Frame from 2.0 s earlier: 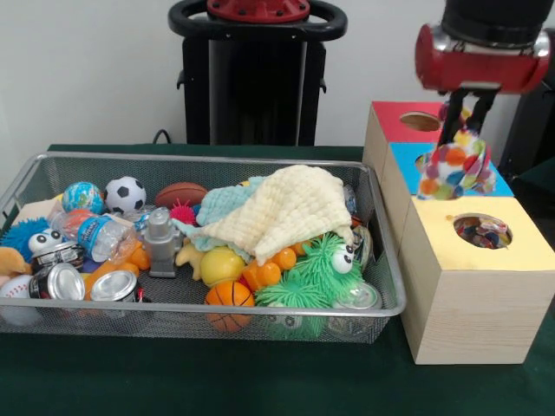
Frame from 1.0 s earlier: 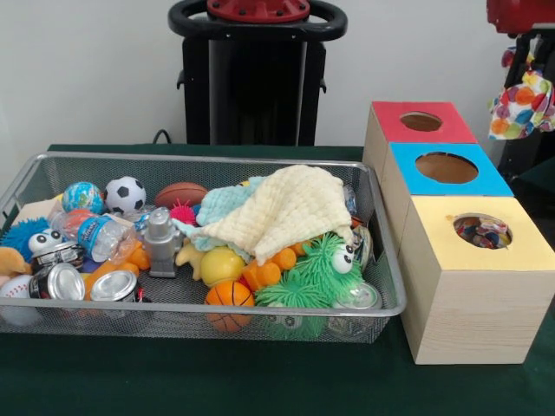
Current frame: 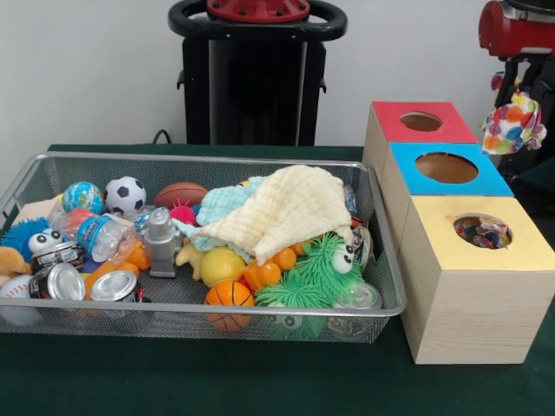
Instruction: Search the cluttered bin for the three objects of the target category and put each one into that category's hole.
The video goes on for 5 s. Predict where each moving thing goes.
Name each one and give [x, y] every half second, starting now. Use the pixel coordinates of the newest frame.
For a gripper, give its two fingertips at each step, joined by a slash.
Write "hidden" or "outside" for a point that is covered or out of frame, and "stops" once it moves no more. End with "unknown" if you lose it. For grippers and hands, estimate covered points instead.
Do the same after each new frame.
multicolored polka-dot cloth: [513, 120] [514, 132] [516, 151] [520, 148] [522, 143] [515, 148] [512, 152] [510, 154] [503, 166] [495, 184] [490, 199]
gripper: [503, 112]/[503, 112] [505, 132]/[505, 132] [505, 145]/[505, 145] [510, 137]/[510, 137] [507, 135]/[507, 135] [503, 140]/[503, 140] [499, 144]/[499, 144] [499, 146]/[499, 146] [491, 160]/[491, 160] [484, 177]/[484, 177] [480, 191]/[480, 191]

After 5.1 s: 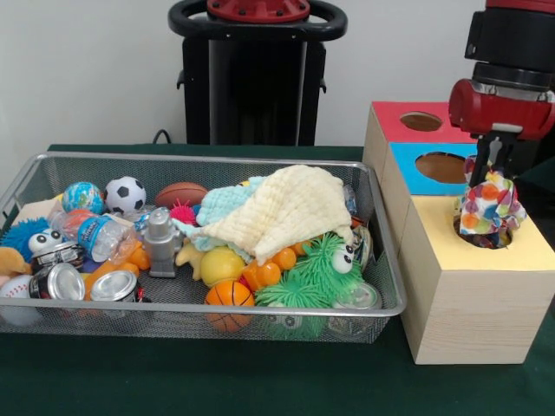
multicolored polka-dot cloth: [489, 202] [487, 210] [487, 214] [488, 216] [490, 222] [493, 226] [493, 227] [494, 228] [495, 231] stops
gripper: [480, 190]/[480, 190] [469, 202]/[469, 202] [468, 207]/[468, 207] [467, 207]/[467, 207] [472, 215]/[472, 215] [474, 223]/[474, 223] [474, 224]/[474, 224] [474, 227]/[474, 227] [474, 231]/[474, 231] [476, 233]/[468, 232] [483, 235]/[461, 232]

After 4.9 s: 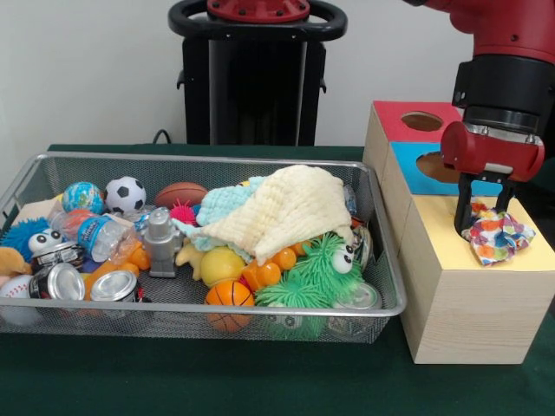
gripper: [483, 235]/[461, 232] [483, 235]/[461, 232] [474, 235]/[470, 234] [472, 235]/[472, 235] [480, 235]/[466, 234] [486, 236]/[462, 233] [488, 227]/[462, 225] [490, 197]/[457, 194] [489, 193]/[457, 190] stops

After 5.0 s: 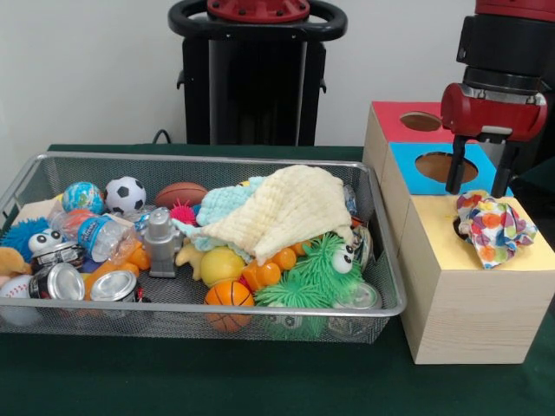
gripper: [486, 194]/[455, 191] [471, 193]/[471, 193] [472, 192]/[472, 192] [489, 193]/[456, 191] [489, 193]/[456, 191] [499, 180]/[465, 178] [497, 155]/[462, 152] [489, 150]/[452, 147] [493, 152]/[456, 149] [496, 152]/[459, 150] [486, 152]/[475, 151]

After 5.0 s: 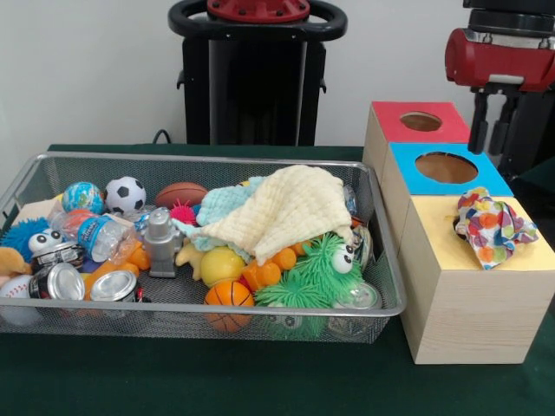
multicolored polka-dot cloth: [493, 226] [493, 226] [493, 226] [493, 226] [493, 226] [493, 226] [492, 229] [491, 228] [490, 227] [489, 227] [482, 232]
gripper: [494, 152]/[465, 150] [480, 151]/[480, 151] [480, 152]/[480, 152] [475, 166]/[475, 166] [481, 185]/[481, 185] [503, 216]/[503, 216] [491, 229]/[491, 229] [487, 233]/[487, 233] [478, 242]/[478, 242] [476, 244]/[476, 244] [472, 249]/[472, 249]

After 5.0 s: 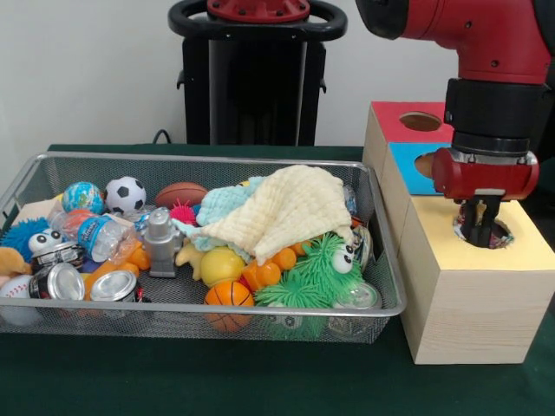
gripper: [469, 254]/[469, 254] [463, 267]/[463, 267] [462, 267]/[462, 267] [474, 269]/[456, 269] [463, 269]/[463, 269] [462, 266]/[462, 266] [464, 262]/[464, 262] [474, 244]/[474, 244] [479, 234]/[479, 234] [475, 233]/[475, 233] [477, 212]/[477, 212]

